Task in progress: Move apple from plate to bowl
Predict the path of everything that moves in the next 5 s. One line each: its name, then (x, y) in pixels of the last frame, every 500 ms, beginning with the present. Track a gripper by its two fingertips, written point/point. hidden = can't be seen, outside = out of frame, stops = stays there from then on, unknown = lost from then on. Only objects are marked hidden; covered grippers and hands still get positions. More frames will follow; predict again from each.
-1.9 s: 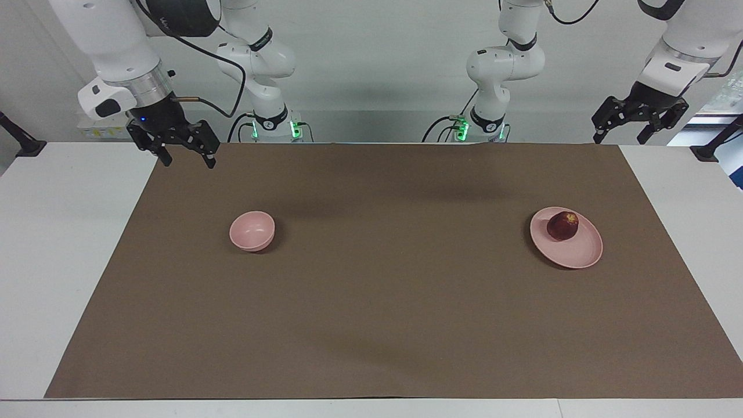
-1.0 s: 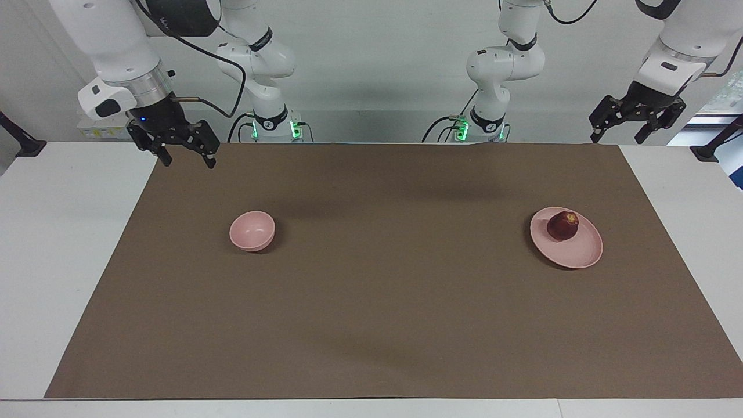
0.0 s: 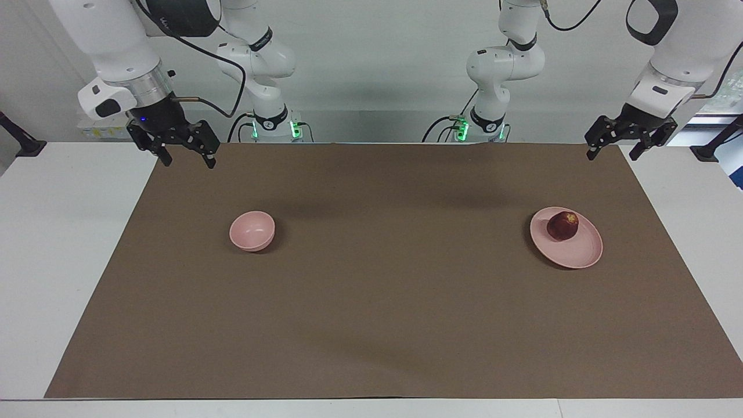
dark red apple: (563, 225) (563, 225) (563, 225) (563, 225) (563, 225) (563, 225) (563, 225) (563, 225) (563, 224) (553, 217) (523, 200)
robot's left gripper: (592, 158)/(631, 158) (583, 182)/(620, 181) (571, 198)/(605, 197) (564, 211)/(596, 209) (555, 224)/(586, 223) (553, 228)/(583, 227) (554, 229)/(582, 228) (557, 230)/(578, 229) (557, 229)/(578, 228) (550, 219)/(570, 219) (518, 197)/(536, 202)

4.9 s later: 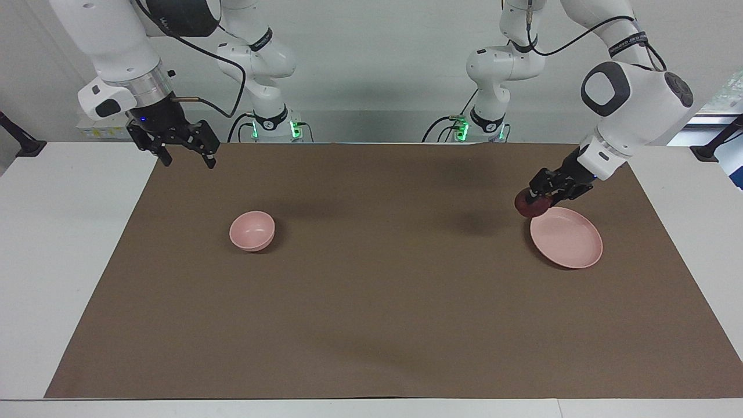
dark red apple: (532, 203) (488, 188) (446, 174) (408, 161) (395, 156) (396, 156) (397, 158) (400, 160) (401, 160) (400, 163) (383, 169)
robot's left gripper: (527, 201)/(546, 205) (480, 183)/(495, 191) (444, 168)/(458, 180) (405, 154)/(418, 168) (394, 149)/(407, 164) (394, 150)/(408, 164) (395, 151)/(408, 165) (396, 153)/(410, 166) (397, 154)/(411, 167) (401, 153)/(425, 171) (424, 169)/(453, 183)
robot's right gripper: (170, 163)/(211, 165) (170, 163)/(211, 165) (178, 163)/(218, 164) (245, 169)/(276, 174) (316, 173)/(338, 189) (360, 166)/(375, 189) (377, 155)/(390, 178) (385, 152)/(395, 172) (387, 153)/(396, 170) (389, 153)/(397, 170) (372, 160)/(383, 174)

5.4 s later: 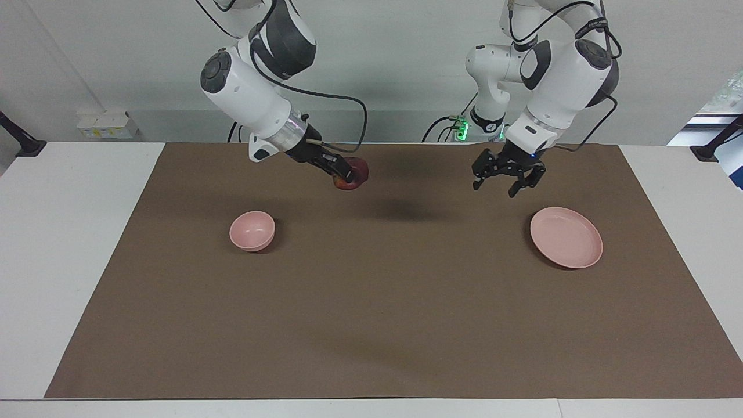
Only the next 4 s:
dark red apple: (351, 173) (295, 191) (257, 207) (256, 217) (256, 226) (255, 233) stops
robot's left gripper: (473, 188)/(506, 195) (551, 199)/(592, 199) (589, 167)/(633, 167) (585, 150)/(628, 151) (578, 142)/(620, 143) stops
robot's right gripper: (336, 171)/(352, 178) (278, 191)/(301, 191) (239, 209)/(265, 205) (231, 223)/(255, 218) (239, 233)/(266, 227) (211, 224)/(248, 218) (192, 196)/(230, 196) (176, 160)/(218, 161) (177, 158)/(218, 159)

